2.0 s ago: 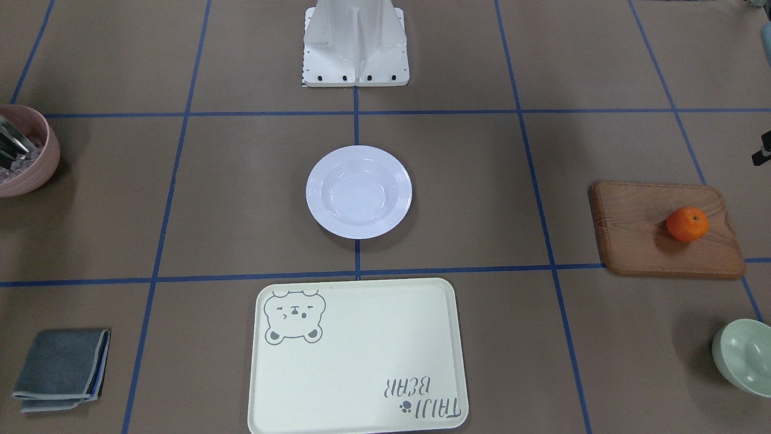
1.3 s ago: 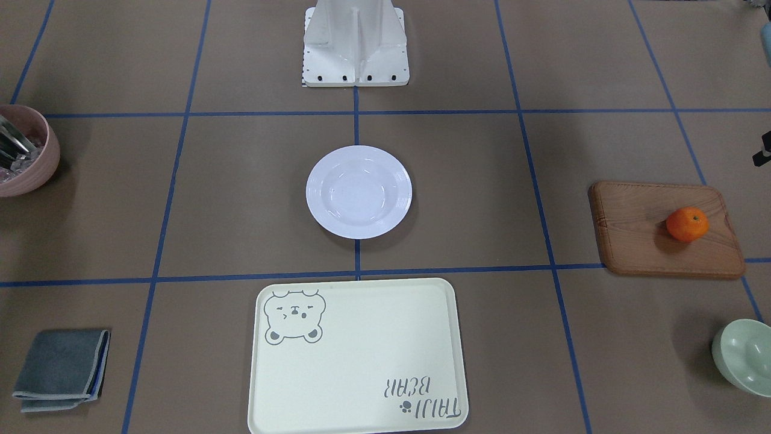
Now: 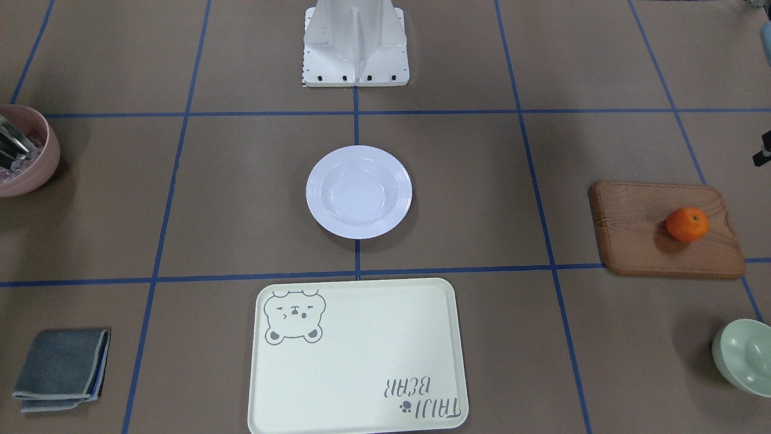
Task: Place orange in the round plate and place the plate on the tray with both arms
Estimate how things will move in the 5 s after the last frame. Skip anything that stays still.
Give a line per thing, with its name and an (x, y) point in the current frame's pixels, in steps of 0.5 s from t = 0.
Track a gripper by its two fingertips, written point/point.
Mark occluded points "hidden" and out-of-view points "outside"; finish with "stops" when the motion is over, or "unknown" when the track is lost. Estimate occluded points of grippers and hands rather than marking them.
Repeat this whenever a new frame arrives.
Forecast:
orange: (687, 224) (687, 224) (687, 224) (687, 224) (687, 224) (687, 224) (687, 224) (689, 224) (670, 222) (615, 215) (561, 209)
robot's left gripper: outside/(758, 162) outside/(757, 163) outside/(751, 165) outside/(727, 180) (753, 204)/(707, 198) (734, 214)/(690, 210) (727, 216)/(683, 212) (721, 222)/(679, 218) (709, 225)/(669, 222) (689, 225)/(658, 223) (593, 209)/(565, 210)

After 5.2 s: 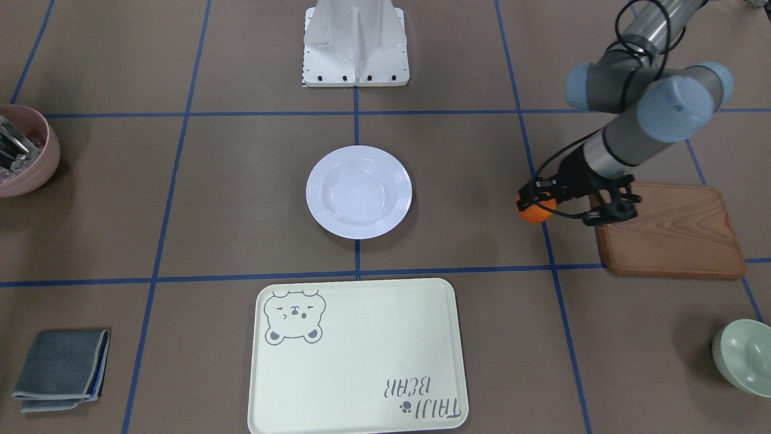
orange: (536, 206) (427, 193) (375, 188) (364, 189) (357, 191) stops
robot's left gripper: (540, 202)/(512, 206) (432, 184)/(402, 190) (378, 185)/(347, 191) (373, 185)/(342, 191) (378, 186)/(342, 193) (399, 187)/(359, 194) (483, 183)/(441, 186) (575, 190)/(533, 189) (613, 189)/(570, 188) stops
robot's right gripper: outside outside outside outside outside (24, 198)/outside (137, 201)/(94, 207) (217, 192)/(183, 196) (276, 178)/(252, 183) (308, 162)/(292, 170) (316, 168)/(303, 174)

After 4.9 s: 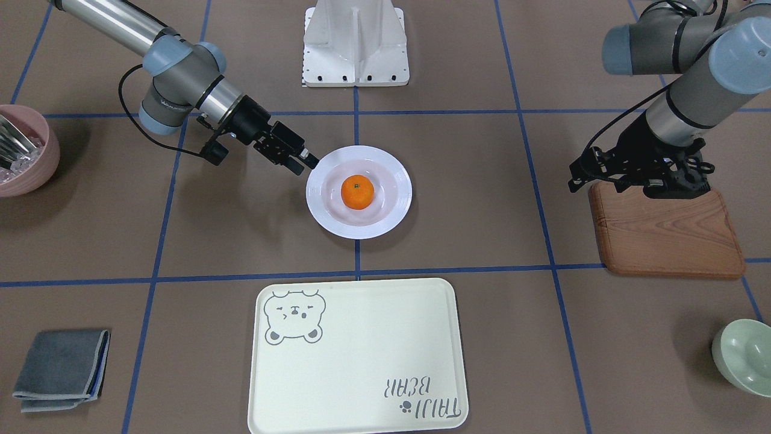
orange: (358, 192) (358, 192) (359, 191) (361, 191) (363, 190) (363, 190) (370, 192) (374, 200) (374, 214) (372, 242) (359, 314)
white round plate: (359, 192) (359, 192) (359, 191) (360, 191) (360, 190) (360, 190) (368, 192) (371, 196) (370, 202) (367, 224) (360, 294)
robot's right gripper: (315, 166)/(301, 173) (321, 173)/(307, 178) (322, 173)/(308, 178) (321, 175)/(308, 179) (321, 177)/(307, 181) (329, 180)/(314, 184) (335, 183)/(323, 186) (336, 181)/(336, 181) (334, 178)/(333, 178) (315, 221)/(314, 221) (320, 285)/(320, 284)

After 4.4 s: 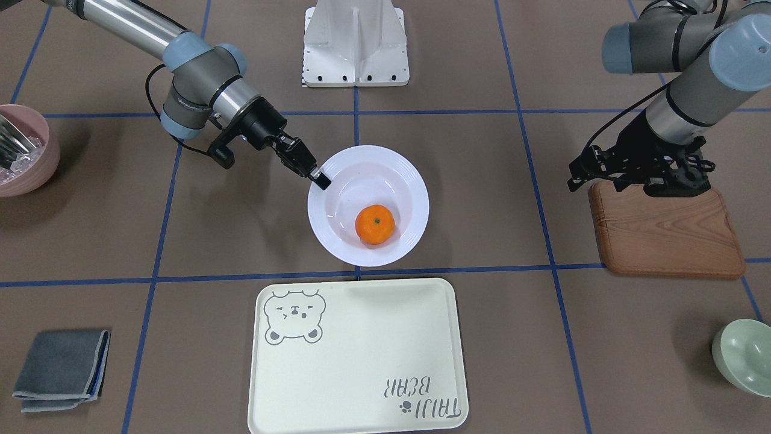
orange: (375, 224) (362, 296) (351, 366) (349, 360) stops
white round plate: (369, 206) (361, 277) (354, 346) (359, 347) stops
robot's left gripper: (614, 187)/(571, 186) (618, 180)/(575, 179) (626, 164)/(583, 163) (629, 161)/(586, 159) (628, 162)/(585, 160) (629, 162)/(586, 160) (633, 162)/(591, 161) (652, 166)/(608, 165) (707, 168)/(659, 164) (749, 168)/(698, 162) (759, 169)/(707, 163)
robot's right gripper: (318, 204)/(318, 205) (316, 270)/(316, 270) (328, 307)/(328, 306) (339, 304)/(335, 297) (327, 242)/(322, 237) (287, 190)/(275, 193) (203, 199)/(181, 203) (61, 220)/(36, 228) (8, 230)/outside outside outside

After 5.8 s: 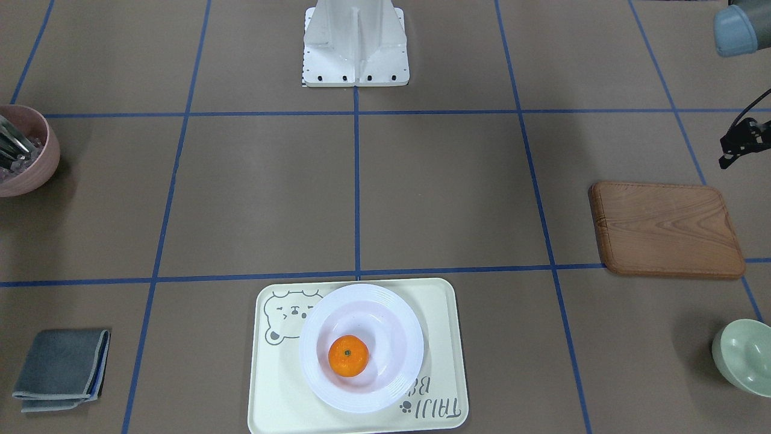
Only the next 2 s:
robot's left gripper: outside/(725, 165) outside/(723, 166) outside/(721, 166) outside/(719, 166) (757, 171)/(706, 165)

